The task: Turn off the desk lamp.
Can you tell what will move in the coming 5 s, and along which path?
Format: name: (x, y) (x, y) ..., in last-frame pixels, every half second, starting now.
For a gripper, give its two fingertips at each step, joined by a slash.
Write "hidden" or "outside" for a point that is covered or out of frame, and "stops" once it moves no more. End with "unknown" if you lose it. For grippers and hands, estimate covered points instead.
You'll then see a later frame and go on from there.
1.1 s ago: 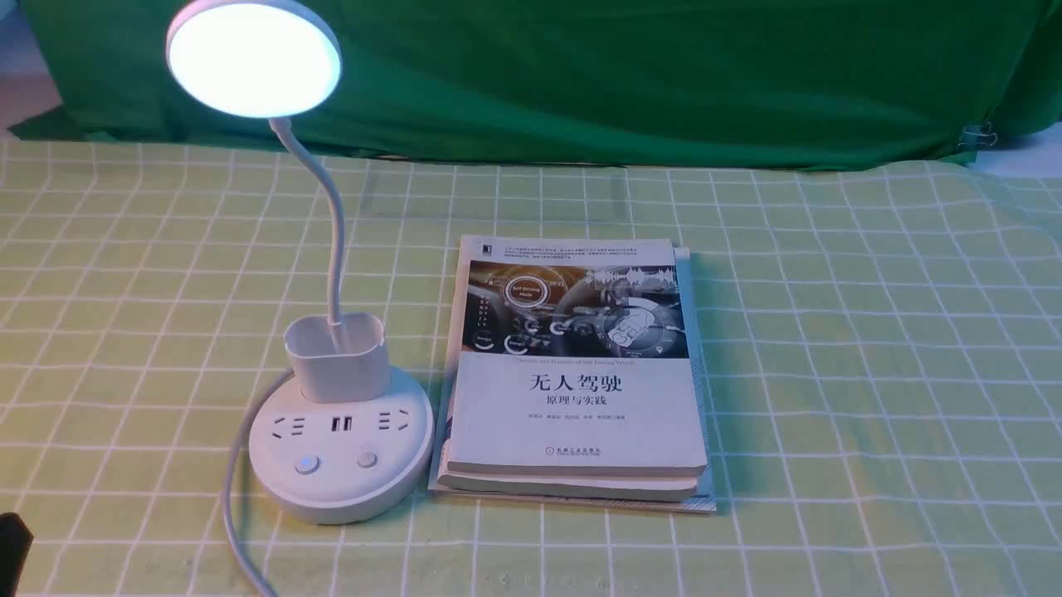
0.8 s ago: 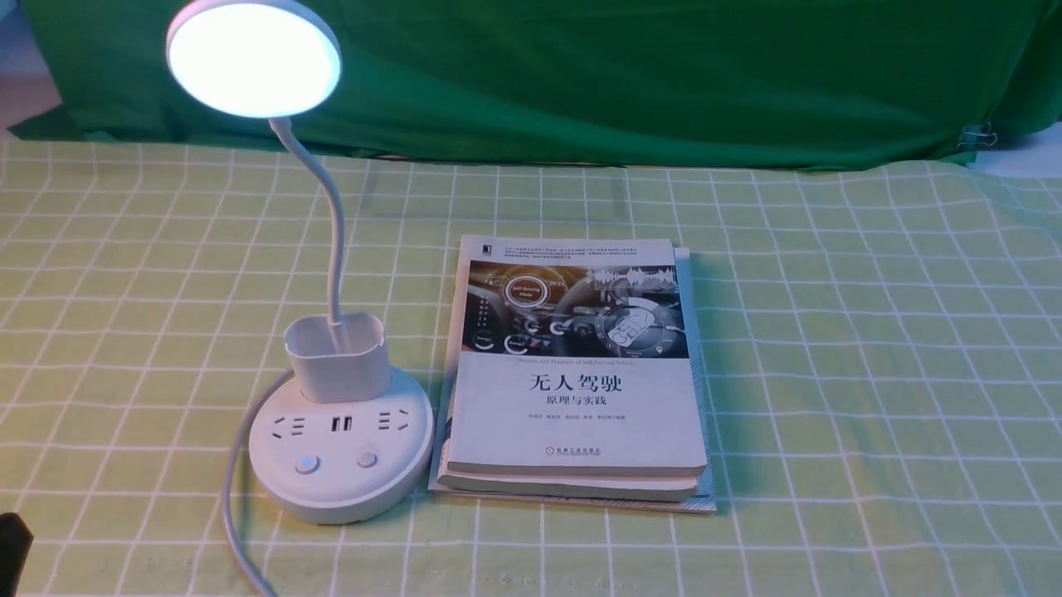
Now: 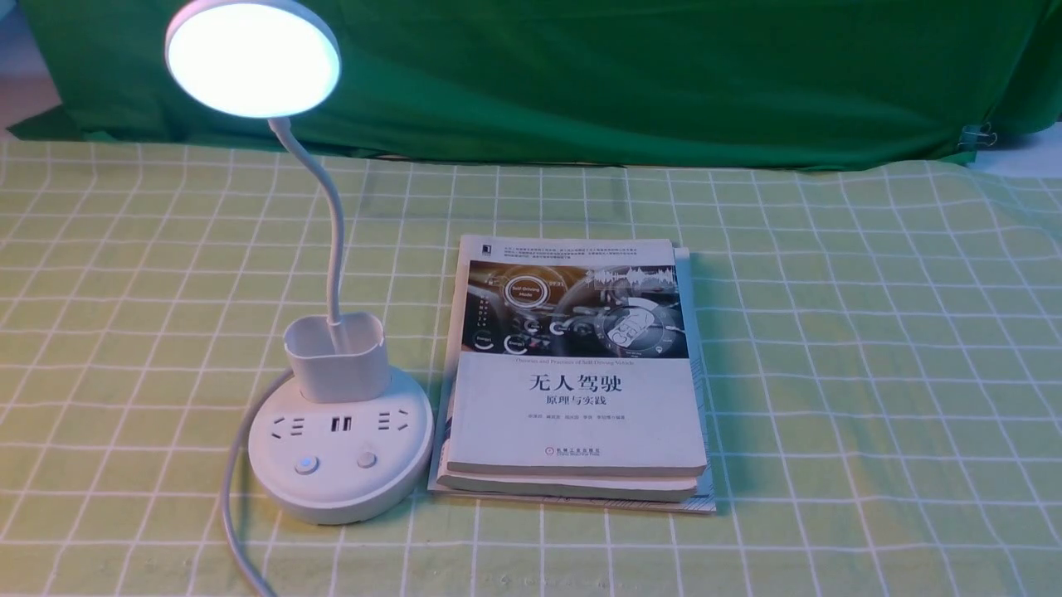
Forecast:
robot's left gripper: outside (67, 452)/(67, 452) (273, 528)/(273, 528) (338, 495)/(338, 495) (361, 461)/(361, 461) (379, 451)/(380, 451) (371, 429)/(372, 429) (378, 468)/(379, 468) (366, 445)/(366, 445) (372, 472)/(372, 472) (355, 439)/(355, 439)

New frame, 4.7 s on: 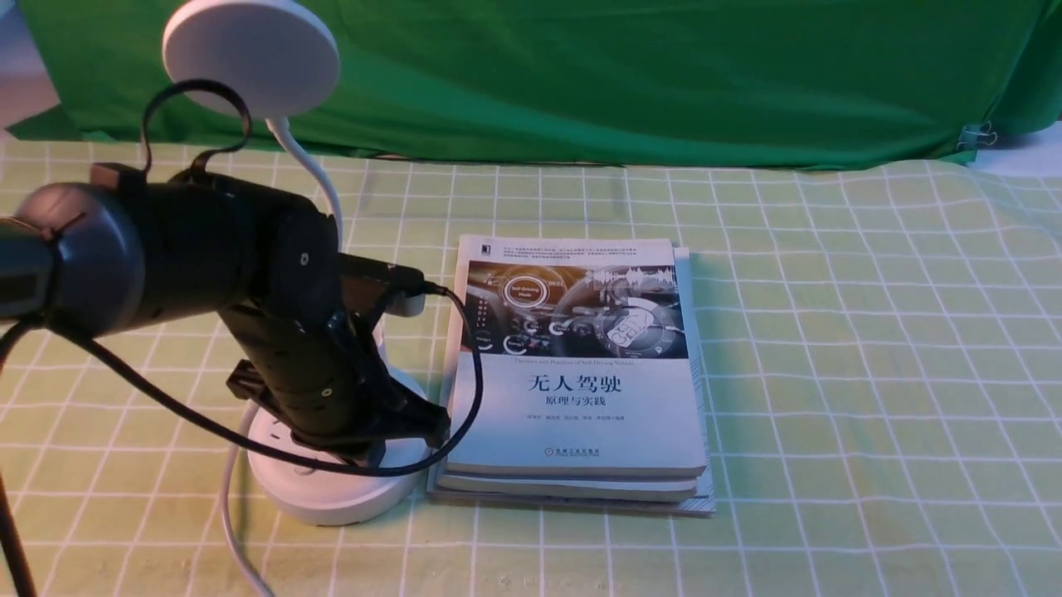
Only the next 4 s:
robot's left gripper: (375, 467)/(375, 467) (322, 419)/(322, 419) (215, 395)/(215, 395) (208, 393)/(208, 393) (19, 363)/(20, 363) outside (9, 537)/(9, 537) stops

